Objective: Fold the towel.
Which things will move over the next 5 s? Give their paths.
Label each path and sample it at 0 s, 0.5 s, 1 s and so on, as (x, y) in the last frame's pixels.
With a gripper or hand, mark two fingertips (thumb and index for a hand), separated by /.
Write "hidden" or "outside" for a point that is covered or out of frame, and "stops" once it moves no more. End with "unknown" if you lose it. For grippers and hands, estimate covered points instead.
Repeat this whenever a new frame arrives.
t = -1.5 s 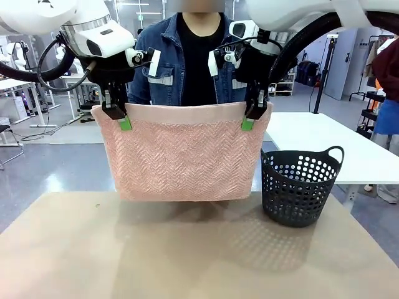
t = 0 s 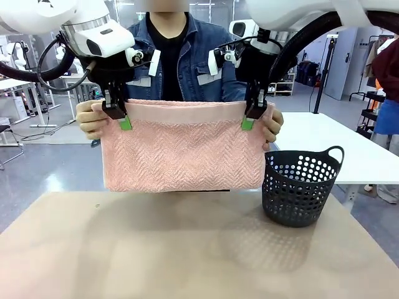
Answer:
pink towel: (183, 146) (184, 145) (184, 144) (185, 142) (189, 140) (184, 146) (177, 209) (175, 224) (193, 222) (207, 222) (207, 222)
hand on the left: (102, 102)/(107, 115) (102, 102)/(109, 116) (103, 103)/(110, 116) (103, 104)/(112, 116) (104, 101)/(117, 113) (107, 112)/(121, 126) (122, 194)/(107, 205) (133, 206)/(116, 212) (188, 194)/(178, 199) (219, 189)/(218, 196) (183, 179)/(182, 185)
hand on the right: (269, 109)/(263, 118) (269, 109)/(263, 118) (268, 109)/(262, 117) (268, 109)/(262, 117) (268, 105)/(262, 116) (247, 122)/(244, 135) (233, 192)/(242, 206) (224, 207)/(238, 214) (226, 205)/(235, 211) (230, 203)/(235, 212) (220, 201)/(233, 211)
robot's left gripper: (128, 128)/(128, 127) (128, 128)/(129, 127) (127, 132)/(130, 122) (127, 119)/(129, 108) (63, 64)/(56, 48) outside outside stops
robot's right gripper: (245, 128)/(245, 129) (245, 127)/(245, 128) (245, 123)/(246, 132) (249, 111)/(249, 121) (310, 51)/(304, 63) outside outside outside stops

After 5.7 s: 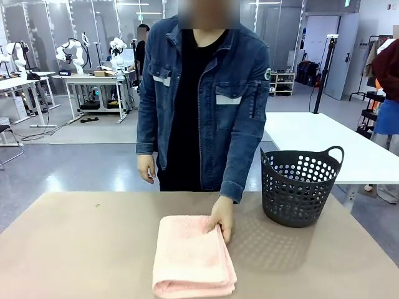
black perforated basket: (299, 187) (299, 187) (299, 187) (299, 187) (305, 158) (316, 120) (310, 118) stops
hand on the left: (153, 176)/(153, 183) (125, 182)/(123, 186) (141, 186)/(137, 192) (156, 191)/(151, 198) (196, 188)/(188, 193) (239, 180)/(228, 183) (262, 174)/(252, 178) (259, 177)/(247, 180) (259, 177)/(247, 181) (257, 179)/(245, 183) (249, 183)/(238, 186)
hand on the right: (206, 231)/(226, 241) (229, 196)/(230, 207) (259, 176)/(255, 184) (289, 157)/(279, 160) (288, 139)/(284, 142) (294, 111)/(292, 120) (293, 106)/(290, 115) (295, 107)/(291, 120) outside outside (266, 153)/(261, 157)
robot's left gripper: outside outside outside outside outside outside outside outside outside (6, 134)/outside (76, 187)/(47, 190)

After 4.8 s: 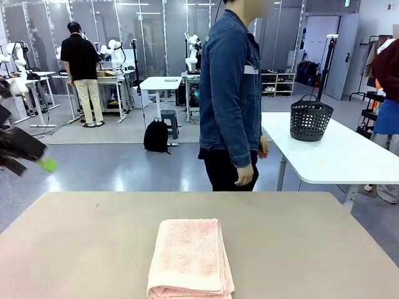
pink towel: (190, 260) (190, 260) (190, 260) (190, 260) (190, 260) (190, 260) (190, 260) (190, 260) (188, 259) (178, 257) (110, 253)
hand on the left: (248, 181)/(236, 184) (251, 186)/(241, 189) (249, 180)/(240, 182) (248, 167)/(239, 169) (244, 168)/(234, 170) (252, 169)/(243, 172) (254, 171)/(245, 174) stops
robot's left gripper: (52, 170)/(25, 172) (111, 203)/(82, 207) (130, 219)/(100, 224) (130, 218)/(100, 222) (144, 236)/(120, 240) (154, 239)/(135, 250) (166, 248)/(149, 260) (175, 253)/(166, 261) (172, 252)/(165, 258) (162, 248)/(160, 250) (98, 241)/(96, 243)

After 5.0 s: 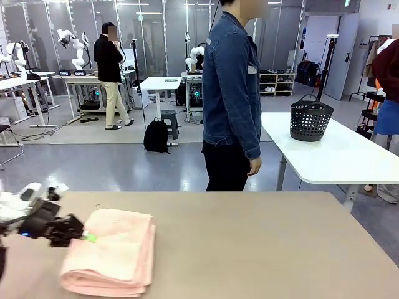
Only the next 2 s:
pink towel: (110, 253) (49, 252) (39, 245) (37, 249) (36, 252)
robot's left gripper: (98, 241)/(96, 243) (30, 240)/(28, 242) (24, 225)/(13, 235) (13, 215)/outside (12, 211)/outside

